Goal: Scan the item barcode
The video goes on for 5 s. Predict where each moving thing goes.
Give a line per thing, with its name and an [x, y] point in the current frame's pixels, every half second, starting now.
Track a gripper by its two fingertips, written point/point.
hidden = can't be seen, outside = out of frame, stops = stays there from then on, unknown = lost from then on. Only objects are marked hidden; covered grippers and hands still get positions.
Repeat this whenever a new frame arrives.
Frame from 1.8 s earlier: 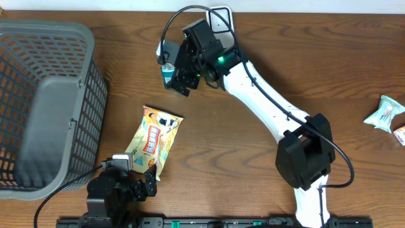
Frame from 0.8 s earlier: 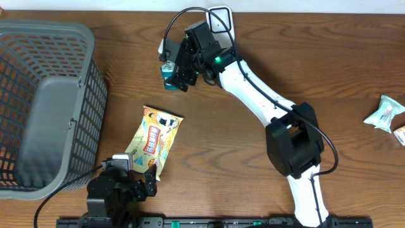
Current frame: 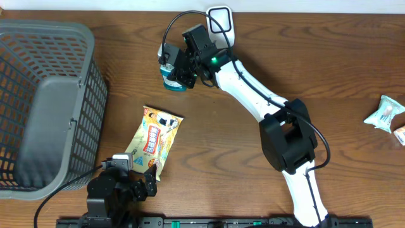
teal mouthwash bottle: [171, 72] [173, 67] [197, 38] [221, 9] [222, 19] [226, 18] [267, 24] [356, 52] [398, 91] [404, 97] [404, 98]
light blue wipes packet: [385, 114] [385, 114] [385, 114] [385, 114] [385, 114] [385, 114] [385, 114] [387, 117] [390, 122] stops
small orange and white pack: [402, 135] [402, 135] [402, 135] [402, 135] [402, 135] [402, 135] [402, 135] [402, 136] [403, 141] stops
robot's right gripper: [170, 76]/[173, 68] [170, 69]/[174, 61] [211, 34]/[219, 29] [217, 3]/[224, 0] [219, 16]/[224, 13] [214, 17]/[219, 13] [260, 18]/[264, 15] [357, 40]/[362, 38] [403, 77]/outside outside/[391, 6] outside

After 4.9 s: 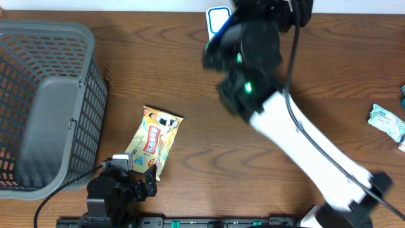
yellow snack bag: [153, 141] [153, 141] [153, 141] [153, 141] [150, 140] [158, 137] [176, 134] [194, 130] [215, 129] [231, 129] [231, 129]
robot's right gripper: outside [200, 57]/[232, 31] [147, 106]/[176, 110] [136, 134]/[164, 140] [154, 137]/[160, 139] [164, 133]/[164, 133] [188, 118]/[188, 118] [200, 123]/[200, 123] [239, 128]/[240, 128] [226, 104]/[258, 107] [205, 121]/[234, 126]

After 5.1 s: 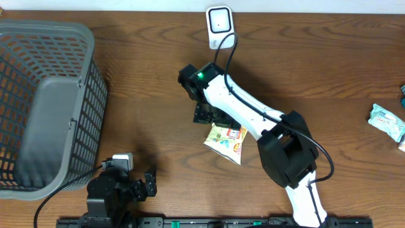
yellow snack bag: [231, 129] [233, 129] [234, 130] [215, 124] [190, 118] [204, 127] [218, 131] [249, 129] [279, 126] [283, 107] [268, 66]
robot's right gripper: [209, 122]/[238, 128] [216, 125]/[239, 131] [226, 129]/[226, 129] [185, 130]/[185, 130] [182, 117]/[182, 117] [193, 120]/[194, 120] [209, 125]/[209, 125] [226, 128]/[227, 128] [265, 126]/[265, 126] [283, 92]/[283, 92] [260, 50]/[260, 50]

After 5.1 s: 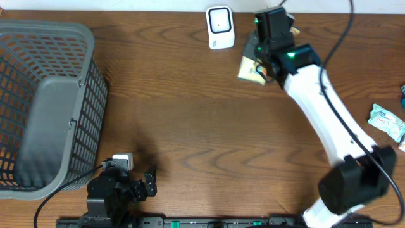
yellow snack bag: [265, 57] [229, 25] [218, 18] [221, 14] [306, 29] [358, 67] [366, 78] stops
robot's right gripper: [254, 41]/[254, 41] [223, 0]/[224, 0] outside [219, 12]/[219, 12] [299, 25]/[299, 25] [365, 62]/[365, 62] [350, 54]/[378, 70] outside/[382, 13] [362, 28]/outside [375, 114]/outside [370, 153]/outside

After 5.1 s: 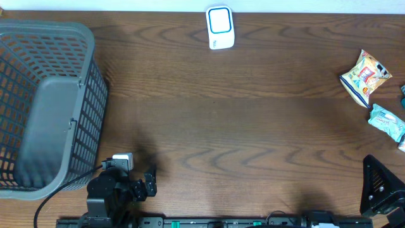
robot's right gripper: [370, 153]/outside [388, 222]/outside outside outside [363, 212]/outside [353, 178]/[398, 180] [338, 137]/[377, 144] [328, 121]/[358, 131] [319, 123]/[344, 136] [317, 124]/[345, 136] [315, 125]/[348, 135]

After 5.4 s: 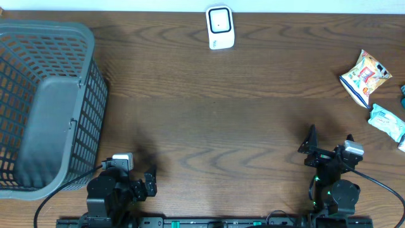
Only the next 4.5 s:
robot's left gripper: [124, 165]/[155, 167] [124, 165]/[155, 167] [125, 150]/[156, 154] [123, 132]/[155, 137] [105, 130]/[139, 129] stops

